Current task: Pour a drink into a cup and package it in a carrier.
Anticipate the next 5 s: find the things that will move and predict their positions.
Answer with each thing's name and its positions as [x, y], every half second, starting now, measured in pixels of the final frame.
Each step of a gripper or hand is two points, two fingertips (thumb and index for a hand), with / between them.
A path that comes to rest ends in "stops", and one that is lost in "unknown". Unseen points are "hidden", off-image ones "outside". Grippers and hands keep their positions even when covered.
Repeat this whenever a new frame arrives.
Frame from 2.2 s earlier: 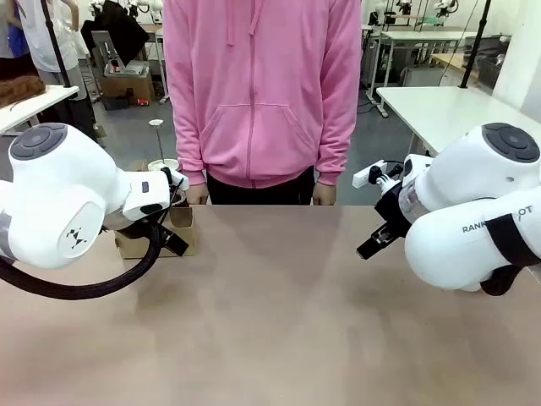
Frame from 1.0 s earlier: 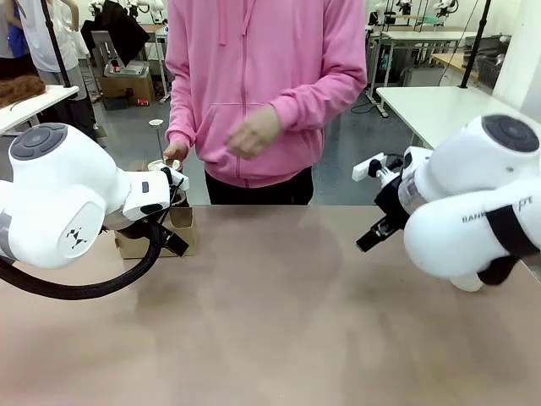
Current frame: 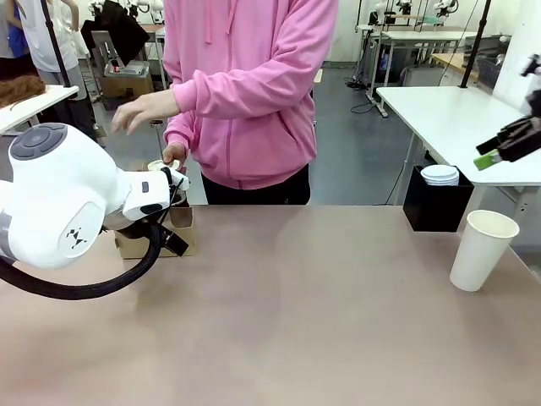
white paper cup: [481, 251] [481, 251] [481, 251] [481, 251] [481, 251] [481, 251] [481, 251] [479, 251] [476, 249] [472, 249] [470, 249]
hand on the right: [128, 133]/[112, 129] [128, 140]/[108, 134] [128, 148]/[103, 140] [126, 151]/[104, 145] [128, 155]/[107, 150] [130, 158]/[110, 154] [130, 159]/[113, 158] [134, 161]/[119, 160] [142, 165]/[129, 160] [147, 166]/[136, 159] [148, 166]/[138, 155]
robot's right gripper: [480, 153]/[476, 165] [489, 164]/[489, 177] [492, 161]/[492, 175] outside [537, 213]/outside [515, 239]/[527, 262] [501, 243]/[509, 265] [492, 240]/[498, 261] [481, 240]/[485, 260] [461, 239]/[465, 259] [454, 240]/[457, 257]

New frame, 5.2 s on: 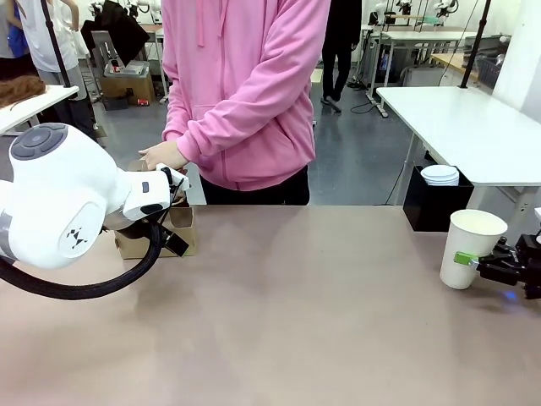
white paper cup: [469, 249] [477, 232] [411, 177] [373, 183] [335, 189] [321, 191] stops
glass French press: [167, 179] [169, 179] [184, 172] [197, 147] [209, 122] [210, 116] [229, 125] [265, 135] [283, 146] [282, 151] [281, 152]
hand on the left: [167, 162]/[180, 172] [170, 161]/[182, 171] [179, 145]/[187, 160] [189, 113]/[195, 133] [200, 81]/[202, 106] [197, 72]/[201, 98] [212, 87]/[214, 109] [249, 102]/[247, 121] [277, 112]/[272, 127] [285, 117]/[278, 128] [289, 118]/[280, 128]
hand on the right: [148, 166]/[139, 154] [149, 164]/[136, 158] [179, 152]/[158, 145] [198, 118]/[175, 111] [217, 83]/[193, 76] [221, 72]/[196, 64] [243, 82]/[220, 73] [267, 83]/[271, 87] [285, 92]/[302, 102] [291, 96]/[310, 113] [292, 98]/[311, 117]
robot's right gripper: [453, 241]/[456, 257] [460, 223]/[462, 238] [395, 171]/[389, 180] [326, 174]/[313, 181] [316, 188]/[301, 196] stops

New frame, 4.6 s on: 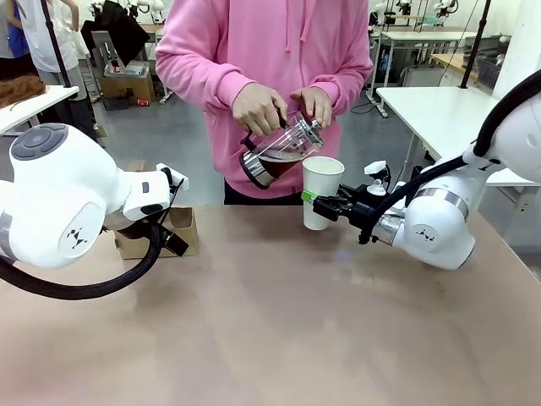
glass French press: [281, 151] [281, 152] [281, 152] [282, 151] [283, 150] [284, 149] [281, 150] [275, 154] [222, 162] [161, 176] [142, 183]
hand on the left: [286, 118]/[278, 129] [289, 118]/[281, 128] [293, 118]/[284, 126] [296, 117]/[288, 125] [300, 115]/[292, 124] [303, 114]/[296, 123] [293, 117]/[287, 127] [266, 126]/[263, 138] [211, 130]/[208, 146] [159, 144]/[160, 159] [163, 170]/[163, 180]
hand on the right: [292, 96]/[310, 115] [293, 98]/[312, 118] [294, 100]/[313, 121] [295, 101]/[315, 122] [297, 101]/[317, 123] [298, 101]/[318, 124] [289, 103]/[310, 122] [269, 107]/[290, 117] [226, 121]/[222, 123] [175, 148]/[157, 145] [207, 162]/[199, 163]

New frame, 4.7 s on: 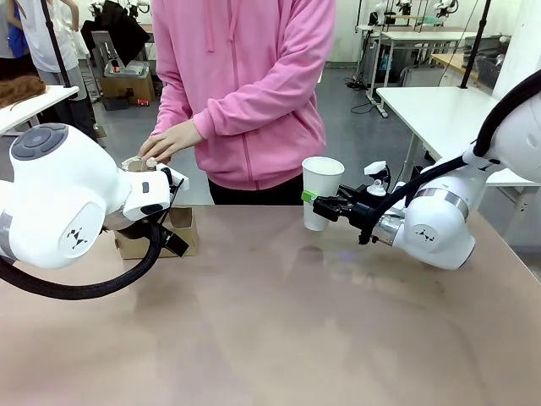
white plastic lid: hidden hidden hidden hidden hidden [400, 148] [327, 154] [323, 167] stops
hand on the left: [144, 153]/[148, 166] [176, 181]/[173, 189] [205, 203]/[196, 208] [222, 197]/[217, 205] [256, 186]/[256, 195] [292, 179]/[294, 204] [301, 175]/[309, 220] [303, 178]/[313, 219] [303, 178]/[311, 219] [264, 174]/[272, 208] [199, 165]/[208, 188]
hand on the right: [156, 160]/[139, 156] [241, 164]/[238, 167] [326, 164]/[334, 171] [395, 159]/[407, 163] [426, 157]/[445, 161] [389, 140]/[404, 152] [314, 145]/[319, 162] [303, 160]/[309, 176] [300, 163]/[310, 174] [309, 168]/[319, 175] [325, 177]/[332, 183]

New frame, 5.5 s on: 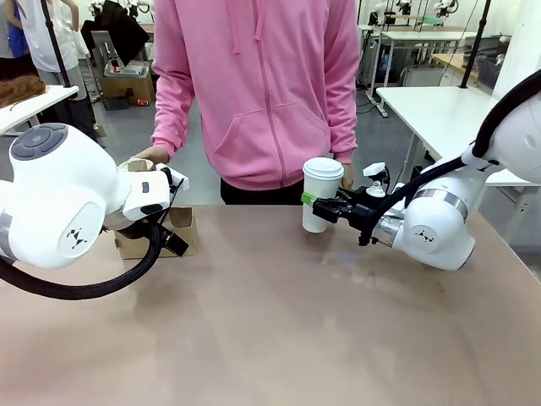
white paper cup: [320, 195] [347, 154] [382, 114] [390, 107] stops
glass French press: [141, 183] [157, 180] [242, 170] [308, 154] [366, 137] hidden hidden hidden hidden hidden hidden
white plastic lid: [323, 168] [352, 121] [390, 69] [398, 59] stops
hand on the left: [134, 157]/[145, 168] [163, 159]/[172, 169] [238, 141]/[237, 156] [299, 127]/[297, 141] [354, 114]/[354, 126] outside outside [445, 79]/[441, 89] outside outside outside
robot's left gripper: [185, 254]/[157, 235] [185, 254]/[157, 235] [185, 254]/[157, 235] [185, 254]/[157, 235] [185, 254]/[157, 235] [185, 254]/[157, 235] [180, 236]/[150, 218] [167, 181]/[128, 169] [162, 160]/[120, 156] [168, 168]/[127, 169] [151, 174]/[140, 174]
robot's right gripper: [317, 189]/[303, 196] [339, 152]/[325, 159] [375, 108]/[362, 112] [377, 106]/[364, 109] stops

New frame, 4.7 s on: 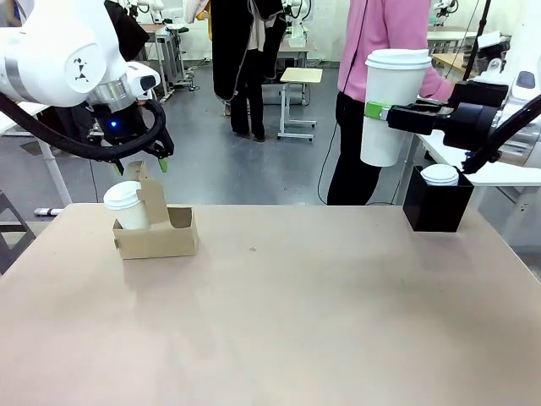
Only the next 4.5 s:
brown cardboard cup carrier: [155, 225] [155, 225] [155, 225] [155, 225] [157, 209] [174, 192] [221, 231] [253, 264] [260, 280] [262, 284]
white cup with lid: [133, 214] [133, 214] [133, 214] [133, 214] [132, 197] [145, 180] [193, 217] [227, 249] [236, 266] [238, 270]
hand on the left: outside outside outside [335, 130]/[329, 134] [305, 133]/[299, 134] [253, 140]/[248, 140] [241, 171]/[235, 174] [233, 190]/[227, 195] outside [232, 182]/[227, 187]
hand on the right: outside outside outside outside outside [338, 138]/[337, 144] [338, 153]/[337, 159] [340, 164]/[338, 170] [339, 169]/[338, 175] [331, 176]/[330, 182]
robot's left gripper: [163, 172]/[131, 173] [155, 173]/[135, 174] [149, 176]/[145, 176] [149, 176]/[148, 176] [144, 158]/[144, 158] [159, 129]/[158, 129] [215, 158]/[214, 158] [254, 204]/[253, 204] [265, 228]/[265, 228] [268, 231]/[267, 231]

